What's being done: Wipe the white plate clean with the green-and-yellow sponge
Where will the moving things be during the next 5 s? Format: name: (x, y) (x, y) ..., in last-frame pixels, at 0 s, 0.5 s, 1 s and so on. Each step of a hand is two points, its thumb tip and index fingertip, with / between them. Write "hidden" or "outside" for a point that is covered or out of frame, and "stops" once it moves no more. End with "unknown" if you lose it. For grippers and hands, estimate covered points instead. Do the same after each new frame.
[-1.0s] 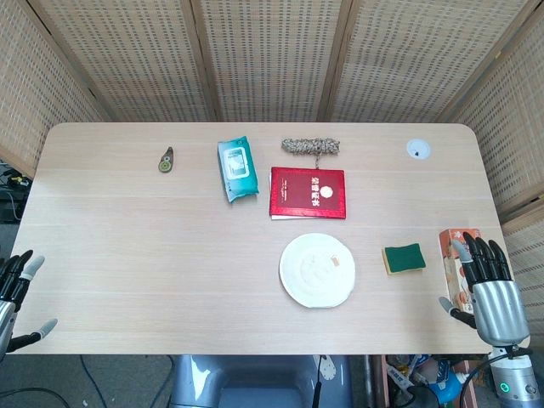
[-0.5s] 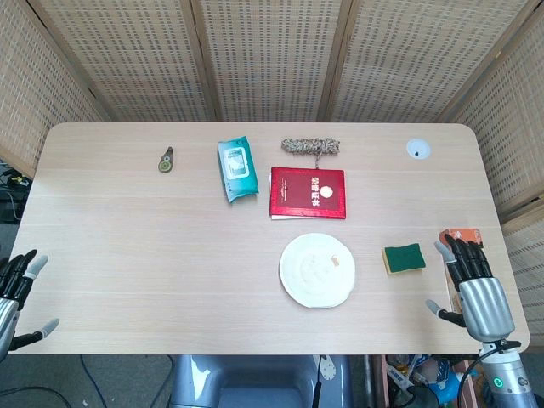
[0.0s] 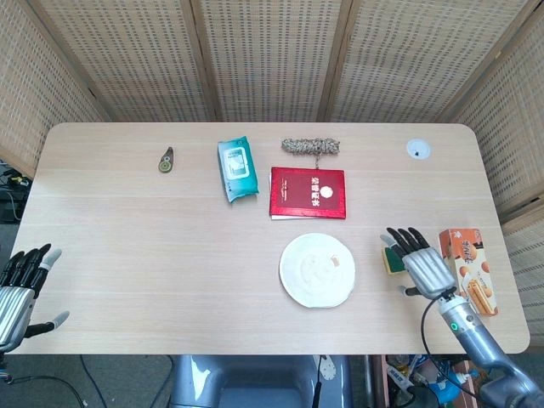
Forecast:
green-and-yellow sponge: (404, 258) (404, 258) (405, 258) (386, 254) (345, 247) (325, 254) (321, 258) (326, 263) (327, 258) (337, 257) (332, 259)
left robot hand: (68, 313)/(60, 250) (65, 303)/(54, 241) (65, 303)/(54, 240) (64, 301)/(53, 239) (65, 300)/(55, 237) (66, 299)/(56, 236) (69, 300)/(60, 238) (70, 302)/(61, 240) (71, 302)/(62, 240) (72, 303)/(65, 241) (74, 303)/(66, 241)
right robot hand: (400, 288)/(381, 236) (400, 280)/(374, 235) (400, 275)/(378, 240) (380, 270)/(363, 239) (337, 264)/(326, 235) (318, 269)/(306, 241) (314, 272)/(303, 244) (319, 275)/(309, 247) (318, 269)/(311, 243) (327, 266)/(324, 242) (322, 268)/(318, 244)

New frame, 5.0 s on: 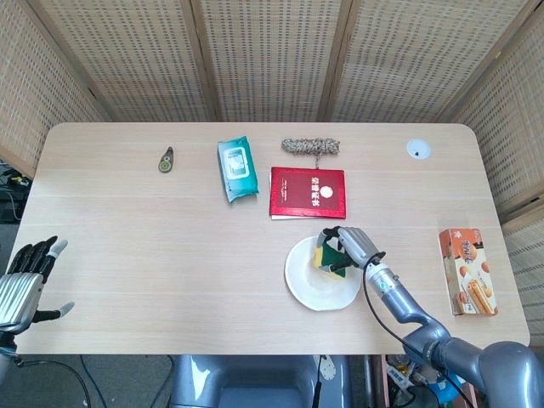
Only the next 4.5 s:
green-and-yellow sponge: (332, 259) (333, 263) (331, 262) (334, 263) (338, 265) (337, 267) (343, 253) (360, 233) (369, 233) (367, 234)
right robot hand: (322, 268)/(318, 244) (324, 270)/(320, 247) (322, 270)/(318, 247) (325, 272)/(321, 249) (328, 275)/(324, 251) (327, 276)/(322, 252) (332, 263)/(327, 238) (350, 246)/(343, 219) (364, 250)/(350, 215) (366, 255)/(348, 207)

